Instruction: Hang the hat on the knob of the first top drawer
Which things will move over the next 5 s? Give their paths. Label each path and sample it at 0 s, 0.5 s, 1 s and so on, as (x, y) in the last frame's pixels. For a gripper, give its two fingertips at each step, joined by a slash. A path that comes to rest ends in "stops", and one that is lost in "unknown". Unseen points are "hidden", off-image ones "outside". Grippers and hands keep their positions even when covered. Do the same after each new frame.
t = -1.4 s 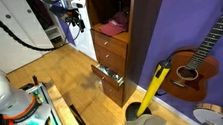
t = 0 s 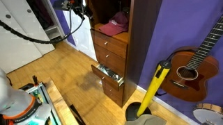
maroon baseball cap: (116, 25) (116, 25) (116, 25) (116, 25) (116, 25) (116, 25) (116, 25) (116, 25) (115, 25) (115, 25) (111, 27)
gripper: (93, 22)/(84, 20) (97, 18)/(89, 17) (104, 23)/(96, 22) (114, 19)/(106, 17) (119, 22)/(111, 20) (118, 21)/(110, 18) (117, 15)/(109, 13) (117, 17)/(110, 14) (118, 20)/(114, 18) (115, 21)/(114, 21) (108, 25)/(108, 24)

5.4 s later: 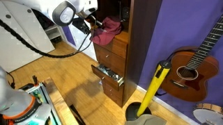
maroon baseball cap: (107, 31) (106, 36) (106, 36) (106, 36) (109, 37) (107, 36) (106, 34) (98, 36) (98, 42) (98, 48) (99, 55)
gripper: (104, 28)/(103, 28) (102, 33)/(102, 33) (102, 33)/(101, 33) (102, 33)/(101, 33) (104, 34)/(104, 34) (102, 27)/(102, 27) (101, 28)/(100, 28) (92, 32)/(91, 32) (92, 41)/(92, 41) (95, 49)/(94, 49) (96, 50)/(96, 50)

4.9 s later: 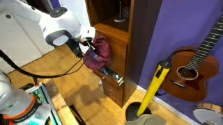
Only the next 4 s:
maroon baseball cap: (98, 54) (101, 57) (103, 59) (107, 58) (109, 59) (108, 58) stops
gripper: (95, 50)/(95, 50) (98, 51)/(98, 51) (100, 56)/(100, 56) (102, 56)/(100, 54) (103, 57)/(96, 53) (100, 53)/(93, 48) (97, 51)/(89, 46) (99, 46)/(90, 41) (100, 39)/(89, 35)

